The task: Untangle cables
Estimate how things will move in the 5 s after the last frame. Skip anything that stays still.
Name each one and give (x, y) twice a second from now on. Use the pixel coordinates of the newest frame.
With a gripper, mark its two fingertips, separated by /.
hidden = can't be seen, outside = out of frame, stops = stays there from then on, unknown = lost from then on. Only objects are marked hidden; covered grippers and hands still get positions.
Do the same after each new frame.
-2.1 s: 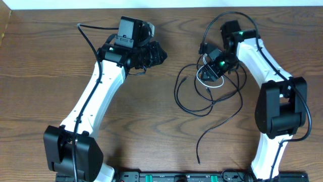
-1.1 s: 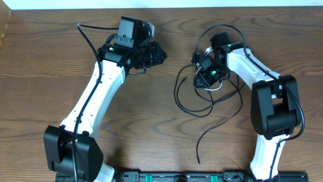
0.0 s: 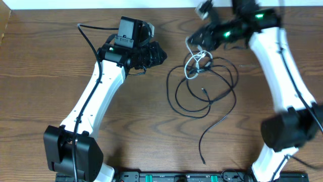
white cable: (196, 61) (185, 69) (181, 72) (181, 72) (181, 72) (180, 69) (179, 65) (176, 59) (165, 48) (158, 44) (153, 47)
black cable with large USB plug: (211, 96) (200, 96) (196, 96) (196, 96) (196, 96) (196, 96) (195, 96) (195, 96) (192, 95) (188, 96) (185, 98)
black cable with small plugs: (194, 90) (188, 92) (186, 93) (186, 93) (186, 93) (185, 93) (184, 94) (184, 94) (182, 94) (178, 97) (176, 100)
robot's left gripper: (161, 57)/(166, 56) (161, 57)/(166, 56) (154, 60)/(172, 59) (177, 72)/(194, 80) (184, 84)/(198, 91) (188, 86)/(188, 86) (178, 48)/(179, 49) (173, 38)/(174, 38) (159, 11)/(160, 11) outside outside
robot's right gripper: (189, 38)/(189, 38) outside (224, 6)/(235, 3) (261, 5)/(280, 6) (263, 9)/(282, 11) (259, 14)/(277, 16) (233, 22)/(248, 23) (213, 34)/(226, 33) (205, 43)/(219, 41) (197, 53)/(210, 51) (183, 55)/(193, 51)

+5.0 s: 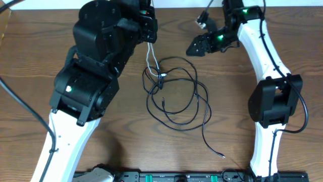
white cable: (153, 47) (149, 47) (147, 48) (147, 48) (147, 48) (135, 56) (141, 63) (157, 52) (160, 53) (167, 66) (170, 62)
robot's left gripper: outside outside outside outside outside outside (131, 1)/(133, 1) (146, 9)/(147, 10) (156, 15)/(158, 15) (172, 22)/(173, 22) (175, 23)/(176, 23)
robot's right gripper: (185, 54)/(196, 51) (156, 65)/(166, 62) (152, 67)/(164, 67) (164, 68)/(175, 68) (147, 71)/(159, 69) (161, 76)/(175, 78) (171, 70)/(184, 72) (176, 51)/(191, 39) (174, 55)/(176, 30) (161, 66)/(156, 37) (159, 67)/(154, 42)

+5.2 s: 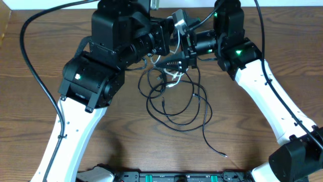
white cable: (172, 60) (181, 58) (189, 56) (233, 41) (299, 49) (317, 60) (317, 60) (317, 61) (316, 70) (313, 76) (314, 77)
robot's left gripper: (174, 22)/(175, 22) (173, 19)/(175, 19) (162, 19)/(174, 18) (147, 24)/(164, 22) (147, 25)/(168, 22) (149, 26)/(169, 23) stops
robot's right gripper: (157, 65)/(153, 45) (153, 42)/(153, 42) (168, 31)/(168, 31) outside outside outside outside (317, 22)/outside (309, 48)/outside (292, 59)/(311, 74) (280, 73)/(299, 87)

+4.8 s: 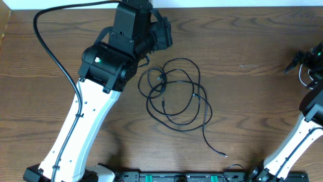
black cable with large USB plug: (184, 99) (184, 99) (184, 99) (184, 99) (184, 99) (184, 99) (184, 99) (184, 99) (186, 98) (178, 76) (162, 62)
black cable with small plugs: (175, 102) (175, 102) (175, 102) (175, 102) (175, 102) (175, 102) (175, 102) (175, 102) (176, 102) (165, 89) (152, 84)
robot's left gripper: (149, 28)/(169, 25) (149, 28)/(169, 25) (145, 34)/(166, 34) (143, 65)/(158, 66) (157, 74)/(168, 77) (161, 84)/(168, 86) (166, 85)/(173, 87) (164, 82)/(171, 84) (165, 87)/(166, 87) (156, 44)/(158, 44) (151, 35)/(152, 35)
robot's right gripper: (286, 73)/(307, 87) (271, 60)/(284, 72) (244, 45)/(258, 47) (237, 33)/(259, 34) (237, 43)/(258, 46) (229, 64)/(248, 68) (221, 68)/(240, 71) (220, 67)/(238, 69) (220, 66)/(237, 68) (204, 51)/(219, 50) (195, 37)/(209, 30)

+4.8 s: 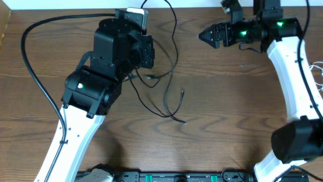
black cable with large USB plug: (163, 61) (161, 63) (156, 60) (150, 58) (141, 58) (132, 61) (129, 61) (128, 55) (139, 44) (171, 40) (191, 43)
black cable with small plugs: (152, 84) (152, 83) (145, 76) (137, 70) (129, 70) (128, 74) (129, 74) (128, 73) (127, 75) (126, 79) (125, 80)
robot's left gripper: (149, 37)/(150, 37) (152, 32)/(154, 32) (127, 5)/(128, 5) (133, 2)/(134, 2) (114, 10)/(115, 10) (103, 11)/(104, 10) (101, 10)/(101, 10) (101, 11)/(102, 10) (84, 13)/(85, 12) (80, 24)/(80, 23) (79, 26)/(79, 25)
robot's right gripper: (199, 36)/(214, 31) (169, 47)/(181, 36) (165, 50)/(176, 37) (155, 56)/(164, 41) (141, 71)/(152, 54) (120, 68)/(133, 52) (105, 66)/(119, 53) (114, 55)/(115, 54) (148, 58)/(148, 58) (196, 35)/(196, 35) (262, 29)/(262, 29)

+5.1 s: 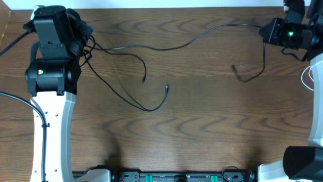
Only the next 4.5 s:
black cable with large USB plug: (194, 45) (221, 49) (236, 38) (246, 24) (287, 29) (319, 34) (314, 42) (298, 57) (279, 65) (279, 65)
black cable with small plugs: (124, 80) (122, 80) (122, 81) (125, 84) (128, 85) (130, 86) (131, 86) (131, 86) (143, 94) (164, 109)
robot's left gripper: (78, 26)/(79, 25) (70, 28)/(70, 27) (84, 35)/(84, 34) (86, 36)/(87, 35) (89, 36)/(89, 35) (100, 35)/(101, 34) (100, 35)/(101, 34) (100, 36)/(101, 36) (116, 38)/(117, 38) (167, 58)/(178, 58)
robot's right gripper: (260, 30)/(260, 30) (290, 41)/(290, 41) (233, 23)/(233, 23) outside outside outside outside outside (269, 9)/(290, 17) (258, 10)/(280, 15)

